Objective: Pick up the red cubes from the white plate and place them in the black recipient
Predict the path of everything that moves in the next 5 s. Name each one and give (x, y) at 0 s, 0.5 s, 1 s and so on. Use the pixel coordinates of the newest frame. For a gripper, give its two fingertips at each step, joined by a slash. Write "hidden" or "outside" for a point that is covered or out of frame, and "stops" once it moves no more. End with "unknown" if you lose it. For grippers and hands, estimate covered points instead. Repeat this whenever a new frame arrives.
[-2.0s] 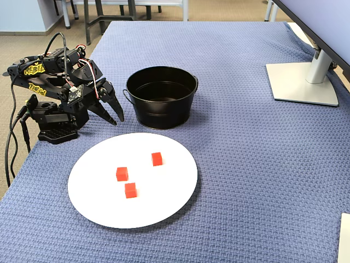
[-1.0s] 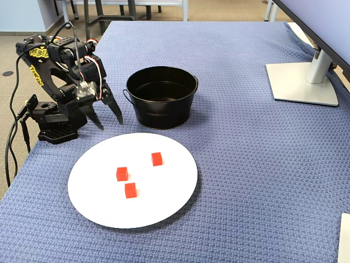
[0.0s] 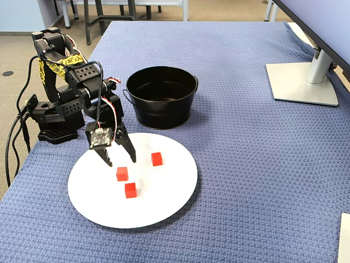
red cube: (122, 174) (122, 174) (120, 162) (146, 108) (158, 91) (160, 99) hidden hidden hidden (160, 100) (160, 100)
red cube: (157, 159) (157, 159) (157, 159) (157, 159) (157, 159) (157, 159) (157, 159) (157, 159) (156, 149) (154, 137) (157, 95)
gripper: (115, 169)/(128, 166) (116, 179)/(127, 178) (117, 171)/(119, 171) (149, 96)/(151, 95) (152, 97)/(168, 90) (141, 149)/(154, 148) (149, 155)/(162, 153) (154, 158)/(165, 154) (152, 163)/(161, 160) (153, 157)/(155, 157) (157, 86)/(158, 85)

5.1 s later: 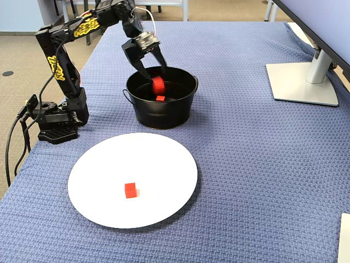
red cube: (158, 85) (152, 99) stops
red cube: (131, 190) (131, 190) (131, 190) (131, 190) (131, 190) (130, 190) (127, 191) (132, 171) (144, 132) (155, 113) (162, 101)
gripper: (156, 83)/(160, 80) (146, 120)/(161, 115) (118, 170)/(134, 169) (118, 185)/(133, 181) (123, 191)/(136, 187) (124, 196)/(131, 194) (123, 196)/(126, 196) (123, 195)/(125, 195) (152, 119)/(154, 118) (155, 78)/(161, 74) (137, 104)/(143, 100)

